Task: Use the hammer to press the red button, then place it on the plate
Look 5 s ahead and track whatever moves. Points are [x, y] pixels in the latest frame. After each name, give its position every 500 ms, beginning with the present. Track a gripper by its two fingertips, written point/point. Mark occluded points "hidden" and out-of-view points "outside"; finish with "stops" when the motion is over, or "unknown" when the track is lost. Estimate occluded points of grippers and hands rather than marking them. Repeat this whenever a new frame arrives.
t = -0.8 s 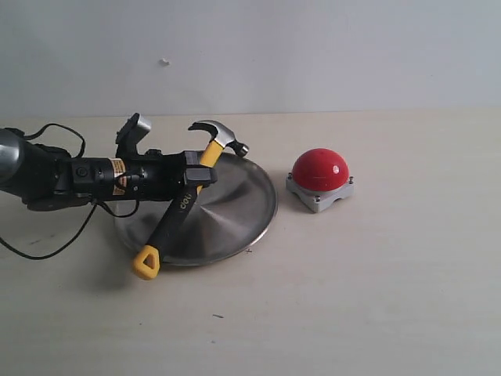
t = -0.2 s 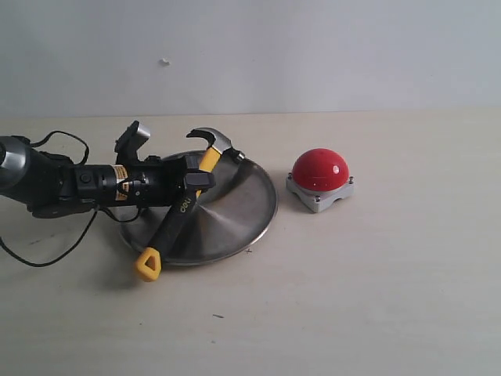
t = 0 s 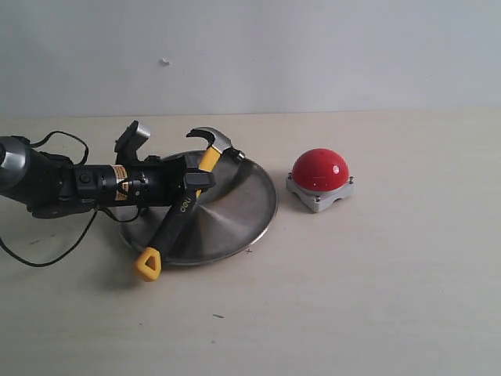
yellow and black hammer: [186, 203] [192, 210] [197, 213] [196, 216] [195, 218] stops
robot's left gripper: [210, 185]/[217, 180] [207, 187]/[221, 176] [209, 179]/[222, 167] [205, 165]/[217, 152] [173, 134]/[174, 134] [79, 105]/[79, 105] outside outside outside outside outside

